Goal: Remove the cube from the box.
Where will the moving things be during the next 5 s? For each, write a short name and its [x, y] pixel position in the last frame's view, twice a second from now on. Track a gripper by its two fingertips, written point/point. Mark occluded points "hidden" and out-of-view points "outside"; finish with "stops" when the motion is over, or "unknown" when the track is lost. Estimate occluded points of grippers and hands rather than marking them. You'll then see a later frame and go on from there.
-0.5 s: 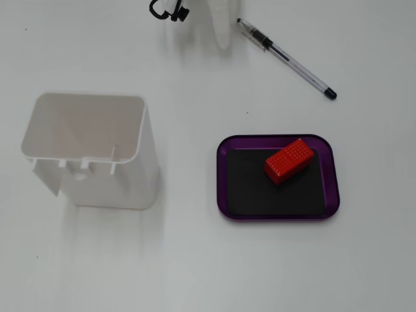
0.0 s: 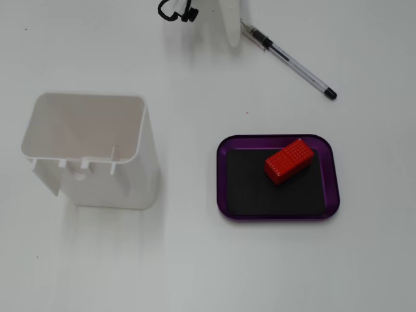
red rectangular block: [289, 161] [289, 161] [289, 161] [289, 161] [289, 161] [285, 159] [281, 136] [264, 58] [195, 32] [206, 65] [227, 78]
white robot gripper: [234, 46]/[232, 44] [259, 71]/[247, 56] [284, 96]/[262, 68] [317, 151]/[285, 115] [312, 178]/[282, 140] [301, 174]/[282, 147] [296, 150]/[280, 126] [282, 73]/[269, 49] [206, 48]/[204, 26] [215, 75]/[213, 54] [238, 81]/[233, 58]

